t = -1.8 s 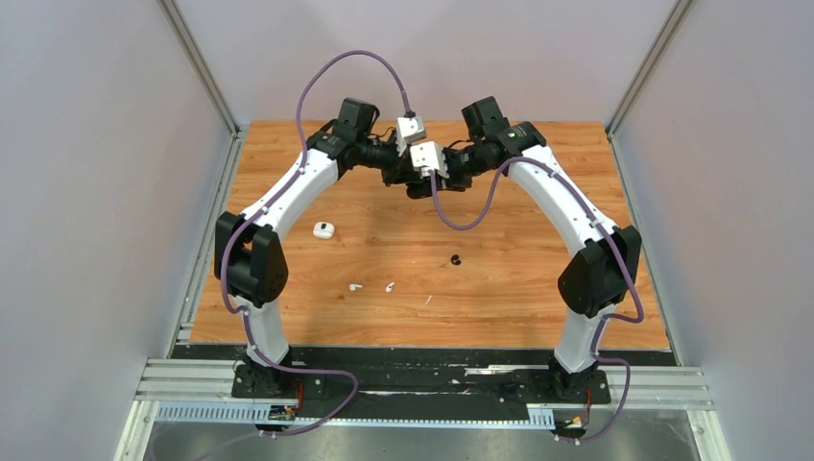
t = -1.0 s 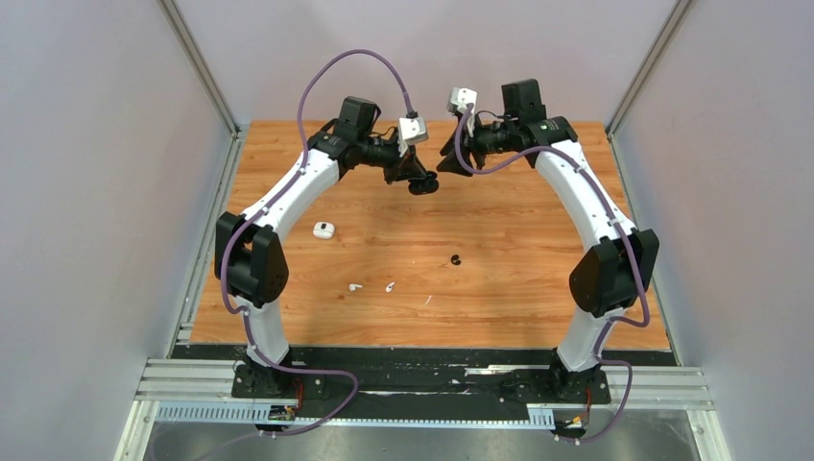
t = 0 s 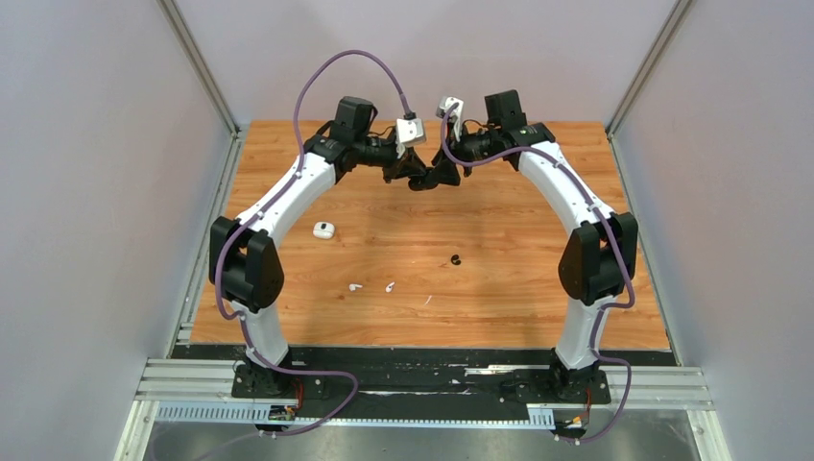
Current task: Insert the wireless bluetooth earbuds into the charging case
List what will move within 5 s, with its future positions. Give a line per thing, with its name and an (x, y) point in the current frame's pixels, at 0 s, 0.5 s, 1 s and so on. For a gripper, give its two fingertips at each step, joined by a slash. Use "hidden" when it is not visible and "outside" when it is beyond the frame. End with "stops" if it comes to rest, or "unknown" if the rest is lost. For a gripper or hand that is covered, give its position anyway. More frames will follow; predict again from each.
black charging case: (422, 181) (422, 182) (421, 182) (421, 182) (421, 182) (422, 182) (434, 180) (471, 173) (509, 171) (522, 182) (521, 188)
robot's left gripper: (426, 170)/(426, 172) (425, 172)/(425, 173) (424, 172)/(424, 174) (425, 173)/(425, 174) (425, 172)/(425, 173) (424, 170)/(424, 172) (398, 127)/(408, 140) (407, 195)/(412, 202) (440, 244)/(434, 258) (448, 262)/(442, 270) (454, 247)/(457, 251)
robot's right gripper: (427, 180)/(432, 164) (426, 182)/(432, 166) (430, 175)/(434, 162) (428, 172)/(430, 167) (427, 173)/(429, 168) (427, 171)/(428, 169) (441, 171)/(442, 169) (469, 170)/(470, 168) (536, 167)/(539, 166) (535, 186)/(537, 185) (534, 186)/(536, 185)

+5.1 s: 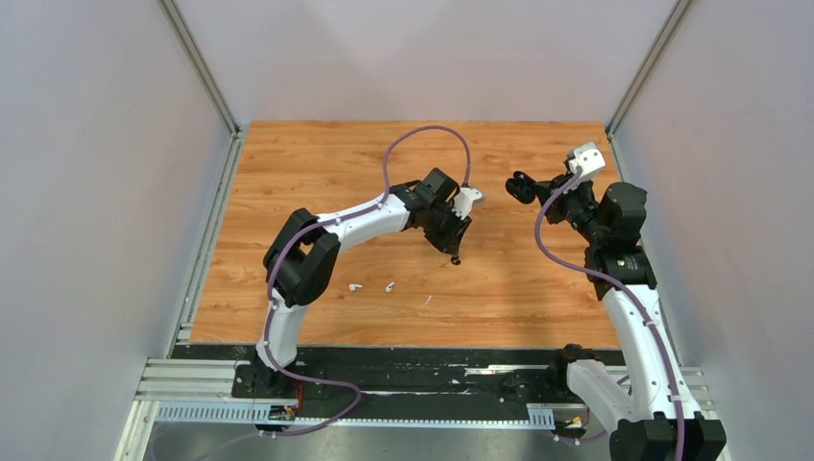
black earbud: (455, 260) (457, 259) (462, 261) (419, 264) (413, 264) (416, 264) (416, 264) (416, 264) (415, 266) (413, 270) (410, 276)
robot's left gripper: (453, 249)/(458, 254) (454, 254)/(457, 256) (463, 257)/(463, 257) (436, 254)/(436, 254) (416, 265)/(416, 265) (428, 231)/(421, 242) (427, 248)/(422, 255) (426, 256)/(422, 262) (423, 260)/(419, 266) (421, 265)/(417, 270) (411, 277)/(411, 277)

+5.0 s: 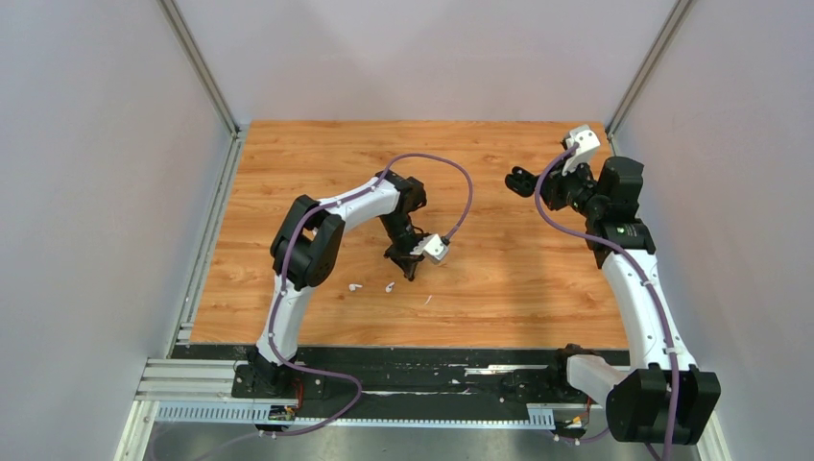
black charging case: (520, 181) (513, 185) (466, 204) (434, 211) (423, 212) (422, 209) (421, 208) (421, 206) (421, 205) (419, 205) (414, 198)
black earbud: (410, 276) (415, 251) (419, 197) (425, 194) hidden hidden hidden hidden hidden hidden hidden
robot's left gripper: (411, 277)/(411, 277) (415, 259)/(415, 259) (417, 189)/(417, 189) (424, 195)/(424, 195) (418, 212)/(418, 212) (414, 206)/(414, 206) (415, 207)/(415, 207) (414, 208)/(414, 208) (416, 205)/(416, 205) (416, 202)/(416, 212) (400, 160)/(408, 199)
robot's right gripper: (532, 178)/(535, 177) (528, 180)/(530, 179) (474, 198)/(475, 196) (437, 203)/(438, 201) (428, 201)/(429, 198) (426, 200)/(427, 197) (426, 200)/(426, 198) (425, 198)/(426, 195) (426, 196)/(426, 193) (424, 196)/(425, 193) (421, 191)/(422, 189)

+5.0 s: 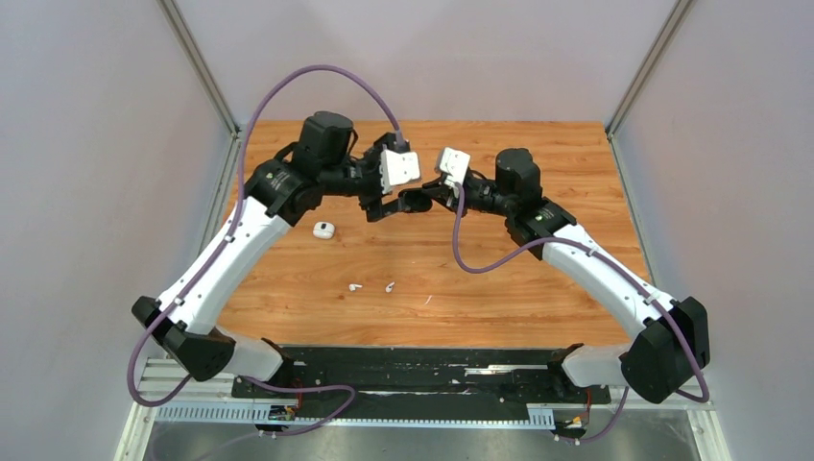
black charging case: (415, 200) (411, 175) (408, 167) (408, 166) (407, 164) (407, 162) (409, 163) (408, 167) (407, 174) (406, 174) (412, 177)
robot's left gripper: (403, 167)/(409, 205) (368, 158)/(384, 190) (390, 166)/(398, 189) (403, 173)/(405, 184) (404, 174)/(404, 175) (403, 171)/(404, 176) (404, 169)/(405, 175) (405, 174)/(405, 180) (401, 183)/(402, 190) (400, 179)/(401, 185) (404, 178)/(405, 182)
robot's right gripper: (421, 191)/(422, 189) (419, 168)/(421, 165) (418, 158)/(419, 155) (417, 157)/(419, 154) (416, 156)/(417, 153) (415, 154)/(416, 151) (415, 153)/(417, 150) (421, 157)/(427, 146) (429, 177)/(447, 136) (408, 209)/(413, 177) (409, 211)/(419, 171)

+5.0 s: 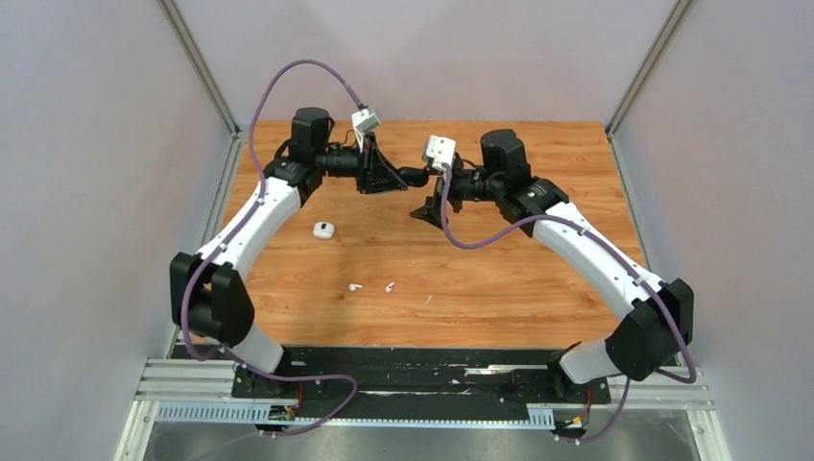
black charging case: (412, 177) (410, 212) (419, 220) stops
white charging case: (323, 230) (323, 230) (323, 230) (323, 230) (323, 230) (324, 230) (339, 225) (384, 216) (394, 231) (398, 238) (398, 238)
robot's left gripper: (404, 180)/(406, 184) (404, 218)/(408, 218) (420, 231)/(424, 230) (376, 218)/(391, 218) (294, 208)/(316, 208) (304, 235)/(328, 229) (335, 226)/(346, 222) (373, 211)/(379, 212) (385, 223)/(388, 224) (378, 220)/(386, 222) (344, 211)/(358, 210)
robot's right gripper: (412, 212)/(423, 173) (451, 209)/(471, 178) (453, 218)/(473, 187) (453, 215)/(473, 185) (451, 214)/(470, 184) (450, 214)/(469, 185) (450, 215)/(469, 185) (451, 216)/(470, 186) (450, 219)/(468, 190) (450, 226)/(464, 198) (420, 225)/(424, 204)

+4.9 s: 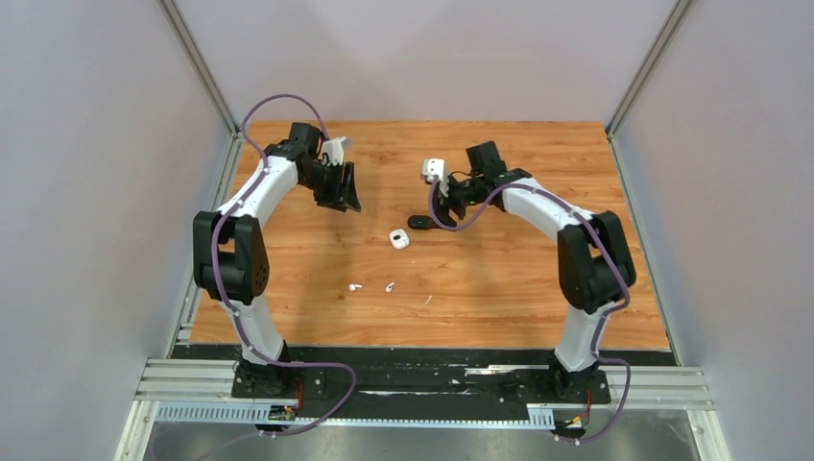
white charging case: (398, 238) (398, 238) (401, 237) hidden (401, 234) (403, 204) (402, 208) (404, 210) (405, 218) stops
robot's left gripper: (347, 209)/(360, 208) (308, 204)/(339, 205) (321, 213)/(347, 210) (324, 218)/(350, 213) (344, 226)/(363, 222) (383, 208)/(396, 214) (392, 204)/(402, 209) (403, 206)/(403, 206) (402, 217)/(403, 219) (407, 222)/(407, 226) (407, 223)/(406, 228)
robot's right gripper: (427, 226)/(429, 203) (392, 231)/(408, 215) (392, 246)/(409, 232) (397, 243)/(408, 234) (411, 245)/(418, 233) (404, 215)/(409, 198) (401, 217)/(406, 199) (401, 215)/(406, 198) (415, 218)/(425, 188) (411, 231)/(418, 208) (425, 200)/(435, 186)

